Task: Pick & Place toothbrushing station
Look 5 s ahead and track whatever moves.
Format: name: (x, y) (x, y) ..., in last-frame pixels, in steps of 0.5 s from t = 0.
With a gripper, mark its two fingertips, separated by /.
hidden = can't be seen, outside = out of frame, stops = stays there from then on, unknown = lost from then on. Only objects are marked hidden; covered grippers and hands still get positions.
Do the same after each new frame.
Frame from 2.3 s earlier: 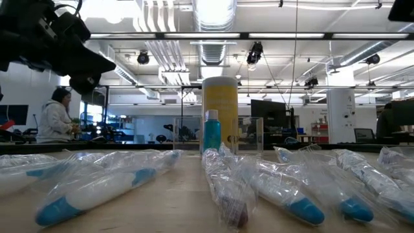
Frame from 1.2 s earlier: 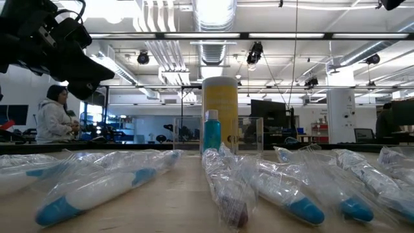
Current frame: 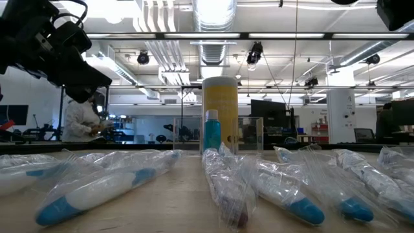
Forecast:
robot's right gripper: outside outside outside outside outside outside outside outside outside outside (365, 14)/(355, 22)

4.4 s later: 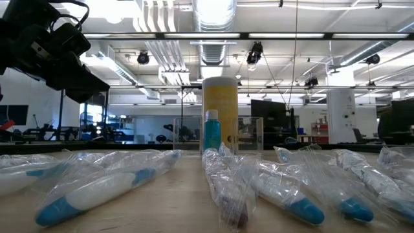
small blue mouthwash bottle: hidden hidden hidden (240, 67) (231, 85) (226, 102) (224, 118) (223, 128) (221, 132) stops
robot's right gripper: outside (413, 9)/(399, 19) (269, 27)/(266, 30) (238, 53)/(234, 54) (231, 75)/(226, 76) (229, 87)/(224, 87) (226, 105)/(221, 104) (231, 119)/(225, 118) (224, 117)/(216, 116) (226, 93)/(219, 92) (234, 27)/(233, 30)

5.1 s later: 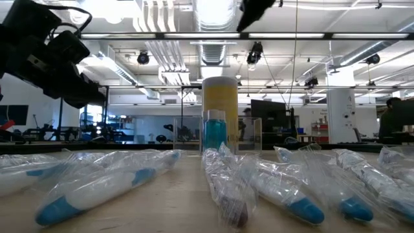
robot's left gripper: (104, 97)/(103, 97) (112, 97)/(111, 96) (120, 94)/(120, 93) (136, 111)/(136, 111) (154, 129)/(154, 129) (159, 133)/(159, 133) (171, 122)/(172, 122) (170, 123)/(170, 123) (156, 98)/(157, 98) (140, 97)/(140, 97) (140, 98)/(140, 98)
robot's right gripper: (241, 28)/(239, 31) (264, 73)/(264, 74) (278, 68)/(277, 69) (282, 102)/(282, 102) (274, 130)/(275, 130) (260, 140)/(261, 140) (256, 141)/(257, 141) (257, 139)/(258, 139) (284, 97)/(284, 98) (402, 92)/(399, 93) outside

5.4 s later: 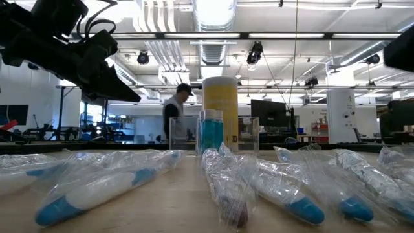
robot's left gripper: (140, 98)/(140, 98) (140, 99)/(140, 99) (140, 99)/(140, 99) (140, 99)/(140, 99) (140, 99)/(140, 99) (138, 103)/(138, 103) (138, 103)/(138, 103) stops

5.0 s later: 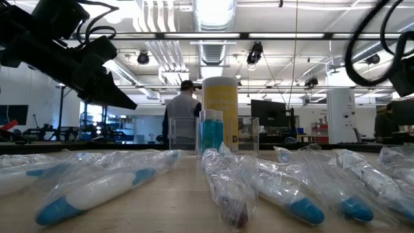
small blue mouthwash bottle: hidden hidden hidden hidden hidden hidden hidden (390, 153) (376, 137) (339, 88) (284, 29)
robot's left gripper: (136, 106)/(136, 106) (136, 106)/(136, 106) (136, 105)/(136, 105) (137, 105)/(137, 105) (136, 105)/(136, 105) (133, 111)/(133, 111) (133, 111)/(133, 111) (133, 111)/(133, 111) (133, 111)/(133, 111) (139, 91)/(139, 90) (166, 33)/(162, 28)
robot's right gripper: outside outside outside outside outside outside outside outside outside (353, 101)/(351, 102) (293, 43)/(290, 45)

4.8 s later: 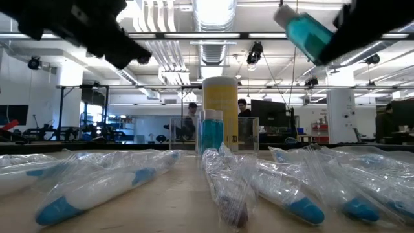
small blue mouthwash bottle: (305, 36) (263, 23) hidden hidden hidden hidden (202, 5) (194, 23) (177, 41) (160, 58) (160, 58)
robot's left gripper: (152, 51)/(151, 51) (200, 23)/(192, 10) outside outside outside outside outside (203, 36)/(201, 34) (184, 63)/(181, 60) (169, 69)/(164, 66) (169, 69)/(164, 66)
robot's right gripper: (316, 59)/(315, 61) (260, 39)/(259, 41) outside outside outside outside outside outside (216, 12)/(197, 7) (198, 32)/(178, 22) (186, 35)/(169, 25)

